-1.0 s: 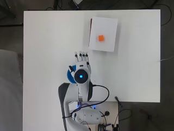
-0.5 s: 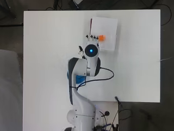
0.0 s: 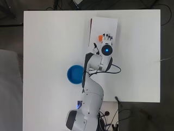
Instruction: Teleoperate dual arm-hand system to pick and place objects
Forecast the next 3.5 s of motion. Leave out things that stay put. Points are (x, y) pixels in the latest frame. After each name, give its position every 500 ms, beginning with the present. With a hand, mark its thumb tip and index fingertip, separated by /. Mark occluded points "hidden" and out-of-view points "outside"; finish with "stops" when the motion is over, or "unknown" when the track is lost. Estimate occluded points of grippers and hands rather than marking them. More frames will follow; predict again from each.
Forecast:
orange cube: (101, 38) (101, 38) (97, 39) (87, 55) (80, 69) hidden hidden hidden
white five-fingered robot hand: (94, 43)/(104, 34) (98, 43)/(103, 35) (95, 43)/(98, 36) (85, 58)/(87, 51) (75, 75)/(78, 65) (71, 69)/(76, 55) (71, 55)/(79, 39) (73, 50)/(83, 35)

